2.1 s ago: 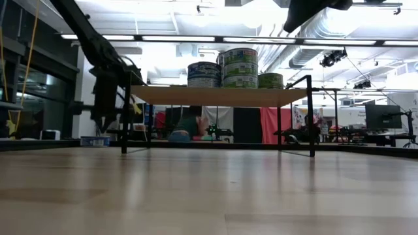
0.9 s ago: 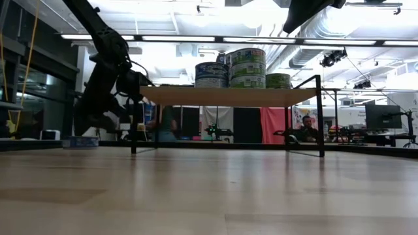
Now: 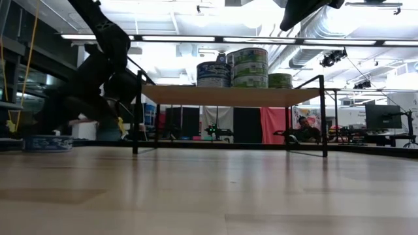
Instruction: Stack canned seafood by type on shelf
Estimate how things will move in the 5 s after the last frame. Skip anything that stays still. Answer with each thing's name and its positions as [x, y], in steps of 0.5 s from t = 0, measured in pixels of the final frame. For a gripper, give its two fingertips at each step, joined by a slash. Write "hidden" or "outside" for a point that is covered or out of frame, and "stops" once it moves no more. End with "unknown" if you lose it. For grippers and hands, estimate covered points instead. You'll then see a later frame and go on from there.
blue tuna can: [47, 144] [22, 144] [22, 144] [22, 144] [22, 144] [22, 144] [22, 144] [11, 146] [5, 154] [26, 157] [43, 157]
robot's left gripper: [34, 126]/[34, 126] [11, 124]/[11, 124] [2, 123]/[2, 123] [40, 118]/[40, 118] [47, 111]/[47, 111] [53, 114]/[53, 114] [43, 114]/[43, 114] [15, 128]/[15, 128] outside [183, 72]/[183, 72] [139, 30]/[139, 30]

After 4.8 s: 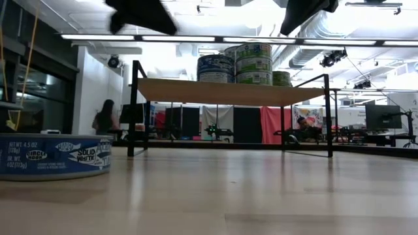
blue tuna can: [43, 157] [43, 157] [43, 157] [43, 157] [43, 157] [43, 157] [51, 157] [58, 143] [64, 124] [78, 127] [90, 128]
blue tuna can: [216, 63] [216, 63] [214, 65] [208, 68] [206, 70] hidden hidden hidden [206, 70] stops
blue tuna can: [216, 78] [216, 78] [213, 79] [207, 82] [205, 83] hidden hidden hidden [205, 83] stops
green seafood can: [253, 52] [253, 52] [251, 53] [244, 55] [241, 56] [241, 56] [241, 56] hidden [241, 56] stops
green seafood can: [253, 65] [253, 65] [251, 66] [244, 68] stops
green seafood can: [253, 79] [253, 79] [251, 80] [244, 81] stops
robot's left gripper: [180, 19]/[180, 19] [140, 47]/[140, 47] [148, 65]/[148, 65] [139, 70]/[139, 70] [98, 25]/[98, 25] [32, 81]/[32, 81] [17, 127]/[17, 127] [56, 124]/[56, 124] [64, 128]/[64, 128] [76, 118]/[76, 118] [130, 99]/[130, 99]
robot's right gripper: [282, 35]/[282, 35] [278, 36]/[278, 36] [276, 35]/[276, 35] [270, 31]/[270, 31] [242, 33]/[242, 33] [150, 108]/[150, 108] [116, 174]/[116, 174] [87, 109]/[87, 109] [77, 71]/[77, 71] [98, 51]/[98, 51] [138, 49]/[138, 49]

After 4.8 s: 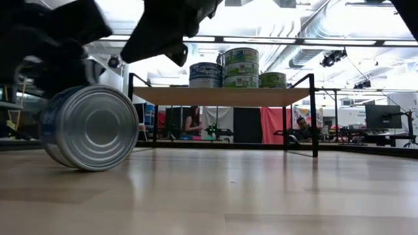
blue tuna can: [89, 128] [91, 128] [94, 128] [96, 128] [101, 128] [105, 129] [96, 128] [61, 124] [41, 122] [60, 123] [92, 126]
robot's left gripper: [112, 106]/[112, 106] [143, 84]/[143, 84] [72, 45]/[72, 45] outside outside outside outside outside outside [5, 122]/[5, 122] [85, 129]/[85, 129]
robot's right gripper: [120, 59]/[120, 59] [155, 36]/[155, 36] [141, 28]/[141, 28] [122, 63]/[122, 64] [134, 78]/[121, 86] [123, 99]/[112, 95] [127, 82]/[122, 92] [130, 57]/[103, 55] [154, 95]/[137, 93] [207, 147]/[206, 147] [112, 109]/[112, 109]

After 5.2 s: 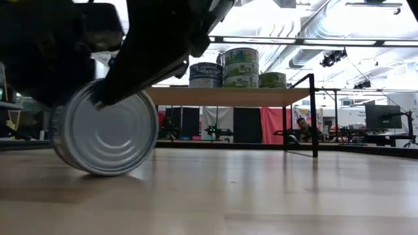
blue tuna can: [104, 127] [110, 127] [108, 126] [113, 111] [123, 87] [181, 34] [203, 40] [205, 50] [205, 54] [206, 56] [206, 57]
robot's left gripper: [109, 125]/[109, 125] [81, 109]/[81, 109] [18, 68]/[18, 68] [14, 67]/[14, 67] [52, 73]/[52, 73] [100, 45]/[100, 45] [114, 47]/[114, 47] stops
robot's right gripper: [103, 102]/[103, 102] [112, 50]/[112, 50] [130, 63]/[130, 75] [130, 92]/[118, 94] [130, 103]/[126, 103] [177, 5]/outside [205, 35]/[206, 30] [205, 48]/[206, 41] [204, 50]/[206, 42] [200, 50]/[204, 40] [197, 23]/[207, 12]

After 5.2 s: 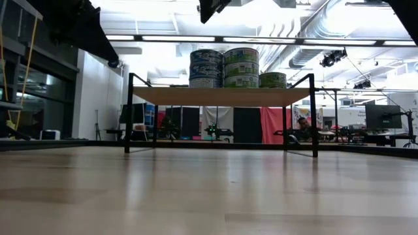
robot's left gripper: [115, 49]/[115, 49] [115, 50]/[115, 50] [116, 51]/[116, 51] [117, 51]/[117, 51] [114, 53]/[114, 53] [113, 54]/[113, 54] [113, 54]/[113, 54] [114, 54]/[114, 54] [116, 56]/[116, 56] [132, 42]/[132, 42] [165, 5]/[165, 5]
robot's right gripper: [203, 22]/[217, 12] [218, 34]/[234, 42] [218, 31]/[218, 31] [208, 45]/[208, 45] [227, 45]/[227, 45] [197, 55]/[197, 55] [206, 79]/[206, 79] [209, 84]/[209, 84] [200, 83]/[200, 83] [218, 22]/[218, 22] outside

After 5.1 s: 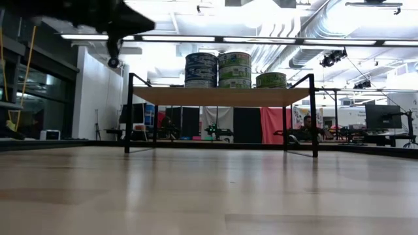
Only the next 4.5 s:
robot's left gripper: [156, 14]/[156, 14] [120, 30]/[120, 30] [114, 59]/[114, 59] [114, 59]/[114, 59] [114, 60]/[114, 59] [114, 60]/[114, 60] [108, 30]/[108, 30] [106, 23]/[106, 23] [98, 22]/[98, 22] [79, 12]/[79, 12]
robot's right gripper: outside outside [317, 7]/[317, 7] [304, 38]/[304, 38] [325, 72]/[325, 72] [328, 95]/[328, 95] [332, 47]/[332, 47] [331, 58]/[331, 58] stops

